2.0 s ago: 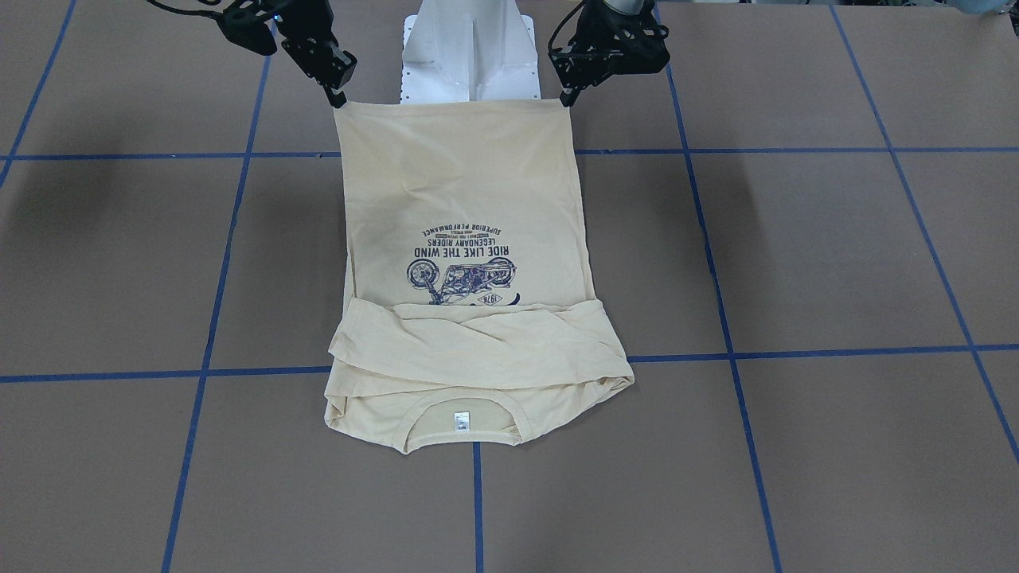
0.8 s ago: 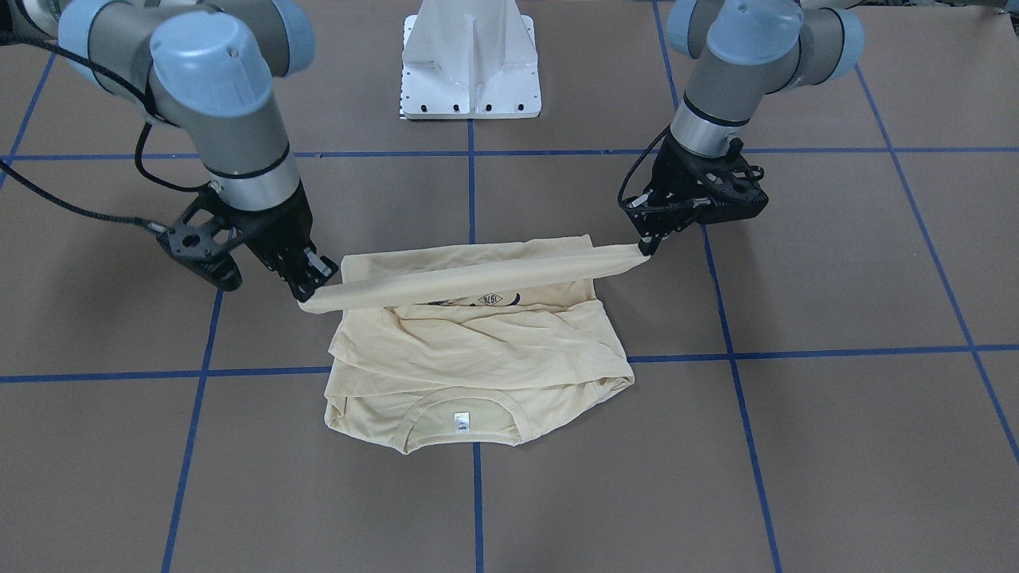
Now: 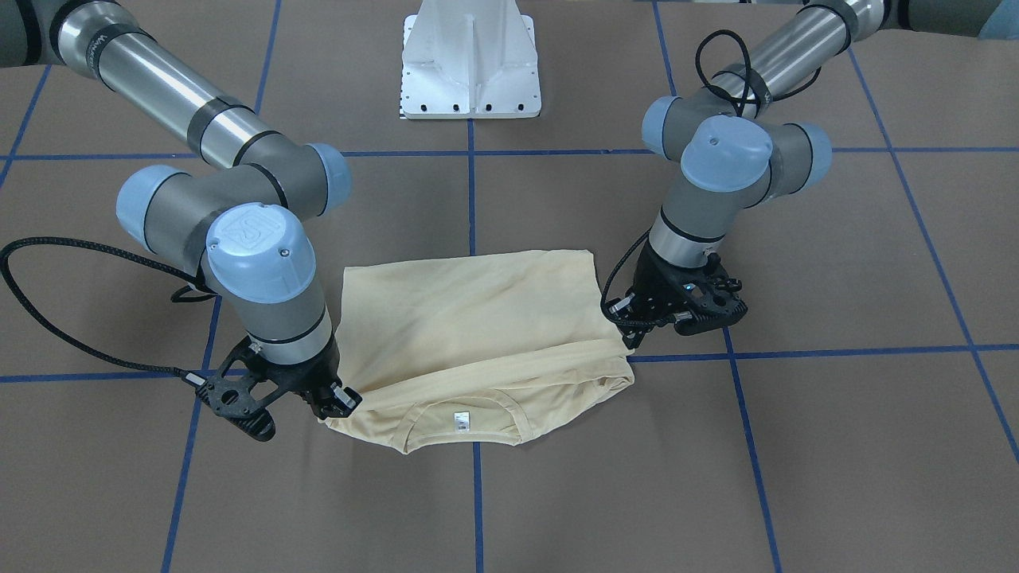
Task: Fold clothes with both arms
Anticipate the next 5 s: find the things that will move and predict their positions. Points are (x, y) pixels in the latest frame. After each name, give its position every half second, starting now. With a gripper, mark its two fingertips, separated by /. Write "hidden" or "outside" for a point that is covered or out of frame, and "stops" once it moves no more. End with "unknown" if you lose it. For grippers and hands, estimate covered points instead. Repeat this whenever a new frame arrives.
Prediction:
robot's left gripper: (630, 346)/(630, 346) (626, 370)/(625, 371) (635, 385)/(635, 385) (644, 391)/(638, 393) (662, 399)/(648, 403) (657, 384)/(641, 389) (662, 380)/(647, 385) stops
robot's right gripper: (325, 411)/(324, 411) (328, 436)/(327, 436) (336, 438)/(335, 437) (344, 445)/(328, 435) (350, 447)/(314, 424) (329, 352)/(300, 330) (355, 290)/(331, 270) (366, 278)/(344, 260) (364, 283)/(343, 267) stops

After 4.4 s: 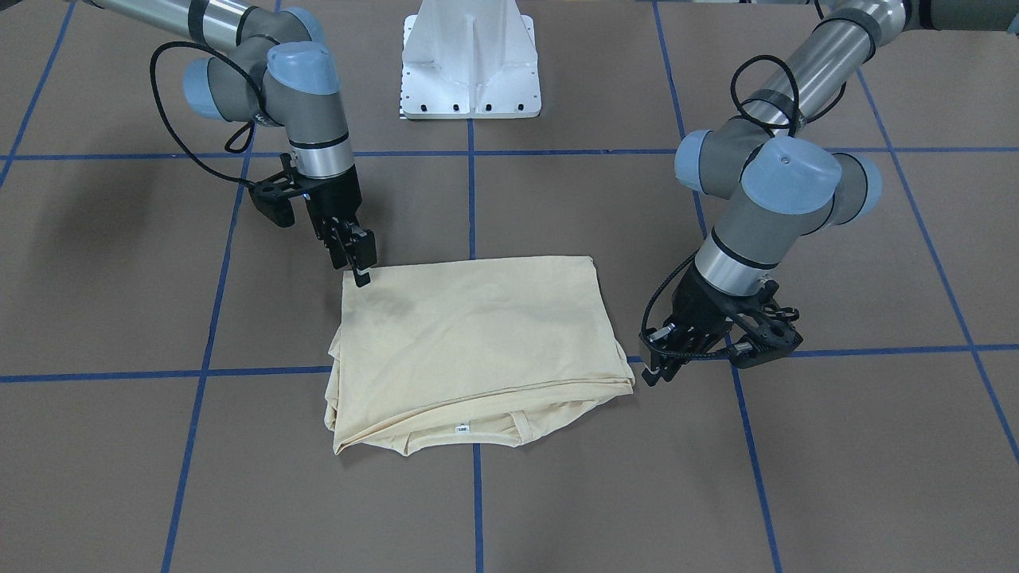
cream printed T-shirt: (473, 350) (472, 350) (472, 349) (471, 349) (444, 288) (419, 231) stops
robot's left gripper: (663, 379)/(648, 383) (662, 379)/(647, 383) (662, 378)/(647, 382) (661, 377)/(646, 381) (652, 369)/(636, 373) (630, 338)/(614, 341) (591, 275)/(572, 280) (573, 234)/(553, 243) (562, 217)/(541, 229) stops
robot's right gripper: (363, 285)/(341, 269) (360, 286)/(339, 271) (354, 283)/(348, 278) (351, 267)/(350, 266) (362, 158)/(361, 157) (372, 84)/(354, 76) (384, 87)/(344, 68) (380, 136)/(339, 116) (373, 201)/(331, 181) (361, 230)/(318, 207) (358, 235)/(315, 212)

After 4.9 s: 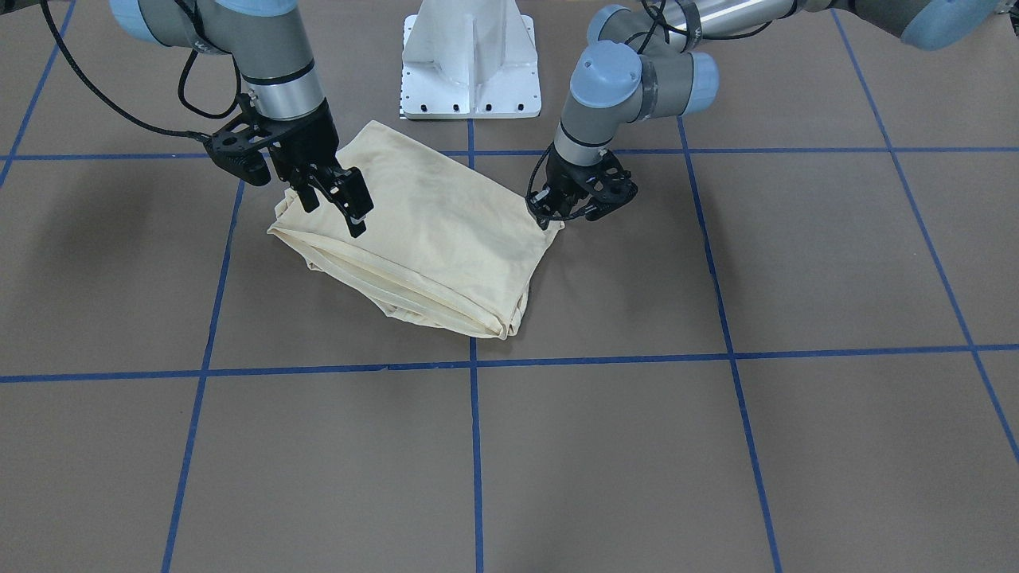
cream printed T-shirt: (419, 231) (437, 244) (456, 258) (473, 273) (486, 293) (494, 306) stops
robot's left gripper: (561, 218)/(541, 229) (552, 226)/(551, 226) (569, 251)/(569, 251) (592, 339)/(592, 339) (591, 395)/(591, 395) (600, 387)/(584, 394) (614, 361)/(595, 368) stops
robot's right gripper: (358, 235)/(315, 212) (356, 237)/(313, 213) (354, 239)/(312, 215) (357, 237)/(315, 213) (388, 218)/(349, 196) (426, 189)/(398, 166) (432, 195)/(416, 169) (442, 204)/(429, 178) (441, 206)/(429, 180) (441, 205)/(433, 188) (437, 198)/(437, 197)

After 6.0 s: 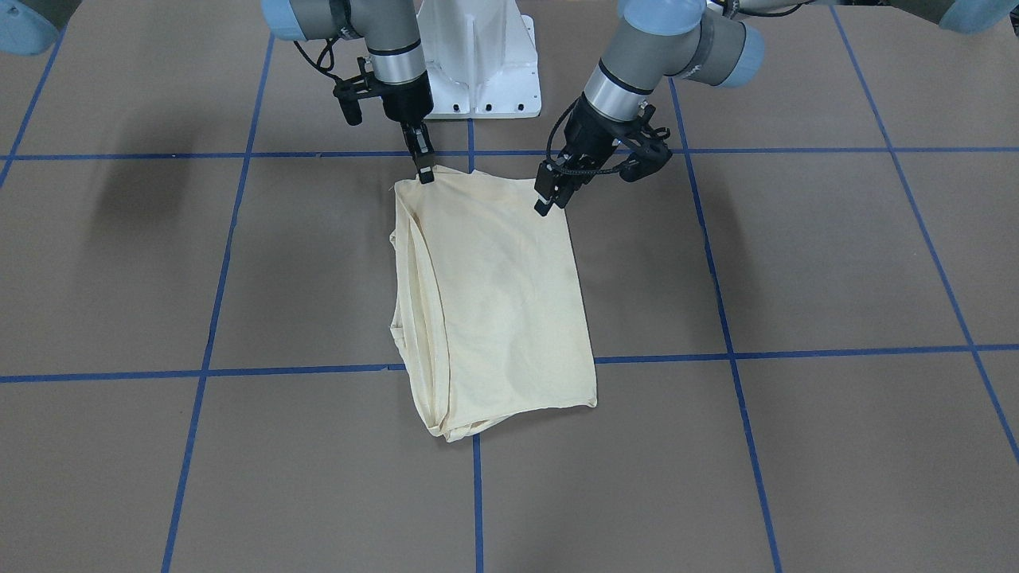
cream printed T-shirt: (490, 299) (489, 298) (489, 297) (489, 296) (489, 295) (486, 272) (482, 230) (488, 250) (493, 271) (497, 286) (497, 286)
robot's left gripper: (555, 210)/(539, 216) (557, 185)/(543, 195) (554, 179)/(540, 188) (555, 179)/(541, 189) (550, 183)/(545, 187) (537, 155)/(537, 155) (543, 89)/(543, 89) (568, 190)/(568, 191) (587, 279)/(587, 280) (619, 323)/(610, 329) (687, 333)/(655, 350)
robot's right gripper: (427, 183)/(427, 182) (426, 181)/(426, 179) (427, 179)/(426, 178) (427, 179)/(426, 178) (427, 179)/(426, 178) (422, 165)/(422, 164) (399, 105)/(399, 104) (425, 190)/(424, 188) (466, 308)/(465, 306) (465, 359)/(454, 340) (341, 452)/(308, 401)

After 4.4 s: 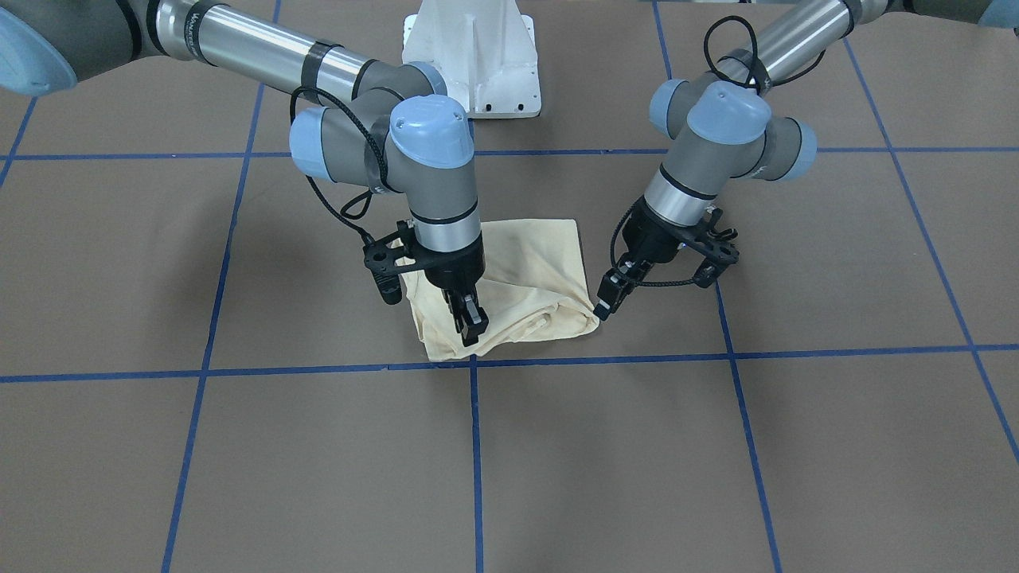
robot's left gripper: (605, 314)/(602, 317) (668, 335)/(643, 353) (790, 329)/(741, 333) (971, 305)/(906, 289) outside/(1015, 233) outside outside outside outside stops
robot's right gripper: (468, 342)/(464, 335) (385, 433)/(358, 386) (179, 470)/(119, 437) outside outside outside outside outside outside outside outside

